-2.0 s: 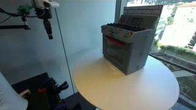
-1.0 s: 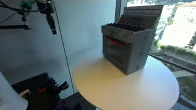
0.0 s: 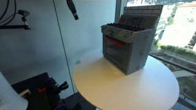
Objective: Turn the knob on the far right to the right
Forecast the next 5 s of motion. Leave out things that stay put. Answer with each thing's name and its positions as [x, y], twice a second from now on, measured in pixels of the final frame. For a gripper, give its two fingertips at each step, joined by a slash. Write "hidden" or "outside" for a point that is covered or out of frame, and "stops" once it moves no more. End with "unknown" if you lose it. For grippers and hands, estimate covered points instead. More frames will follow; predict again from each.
gripper: [77, 20]/[76, 17] [89, 15]/[88, 12] [100, 13]/[99, 8] [104, 13]/[103, 8] [106, 12]/[106, 6] [114, 16]/[115, 8] [122, 22]/[123, 14] [127, 28]/[127, 20] [129, 32]/[130, 25] [130, 33]/[130, 25] [128, 33]/[129, 25]

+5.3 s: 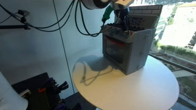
gripper: [128, 34]/[129, 26] [129, 35]/[130, 29] [130, 34]/[131, 31] [130, 34]/[131, 31] [130, 35]/[131, 31] [129, 35]/[131, 32] [129, 35]/[132, 32] [129, 35]/[132, 32] [128, 35]/[132, 31] [125, 31]/[134, 21] [124, 28]/[132, 17]

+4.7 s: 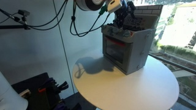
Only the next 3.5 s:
gripper: [125, 29]/[134, 19] [123, 27]/[131, 17] [119, 27]/[126, 17] [115, 28]/[122, 20] [109, 29]/[115, 22] [103, 28]/[107, 23] [97, 26]/[100, 22] [94, 25]/[96, 22]

